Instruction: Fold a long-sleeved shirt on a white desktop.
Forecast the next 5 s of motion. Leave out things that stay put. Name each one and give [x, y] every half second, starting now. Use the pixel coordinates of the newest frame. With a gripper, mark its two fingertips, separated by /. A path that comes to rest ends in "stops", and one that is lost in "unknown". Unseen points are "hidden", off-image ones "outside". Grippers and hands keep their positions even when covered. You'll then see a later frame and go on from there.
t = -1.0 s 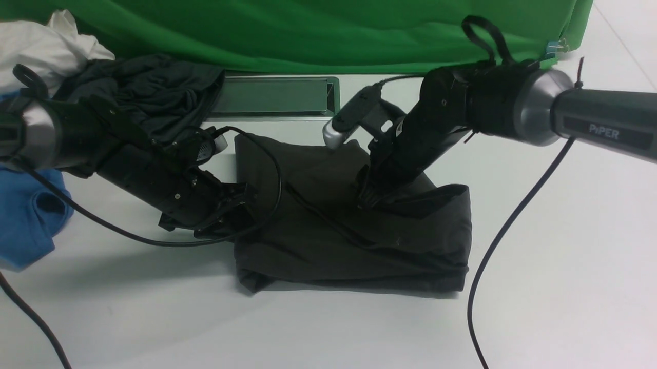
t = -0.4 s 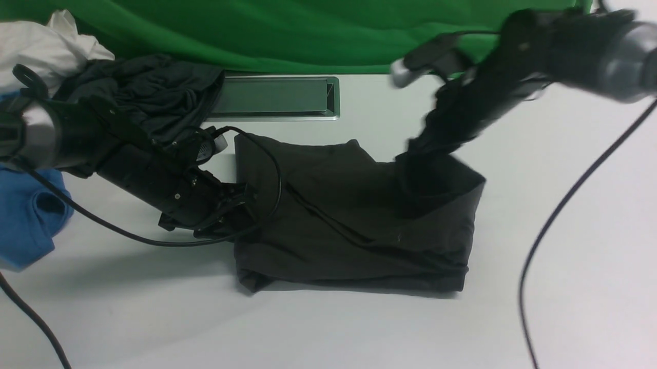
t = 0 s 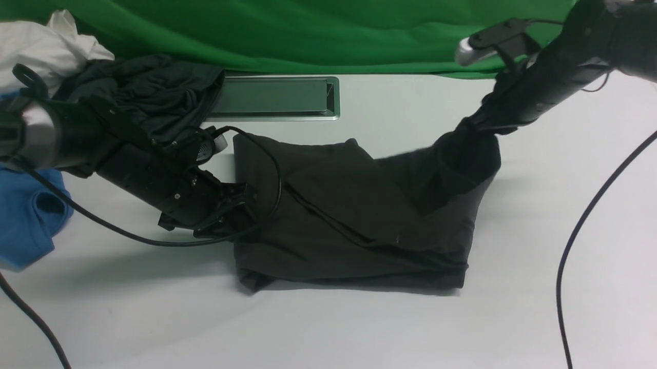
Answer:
robot's left gripper: [248, 239]/[253, 237] [248, 238]/[252, 237] [248, 238]/[253, 237] [248, 237]/[252, 236] [248, 237]/[252, 236] [247, 237]/[252, 237] [247, 237]/[252, 237] [210, 236]/[244, 231] [153, 154]/[208, 148] [118, 247]/[135, 251] [59, 337]/[61, 339]
robot's right gripper: [479, 130]/[481, 130] [477, 122]/[501, 114] [325, 206]/[344, 182] [323, 231]/[340, 207] [360, 194]/[362, 193] [456, 156]/[457, 156] [482, 148]/[494, 147] [505, 59]/[537, 56] [613, 98]/[652, 97] outside outside

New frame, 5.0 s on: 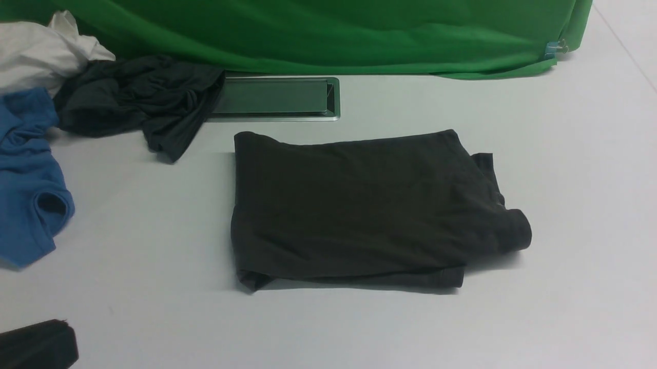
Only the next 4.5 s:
robot's left gripper: [57, 339]/[59, 340] [26, 298]/[28, 300] [40, 320]/[42, 320] [36, 313]/[38, 313] stops

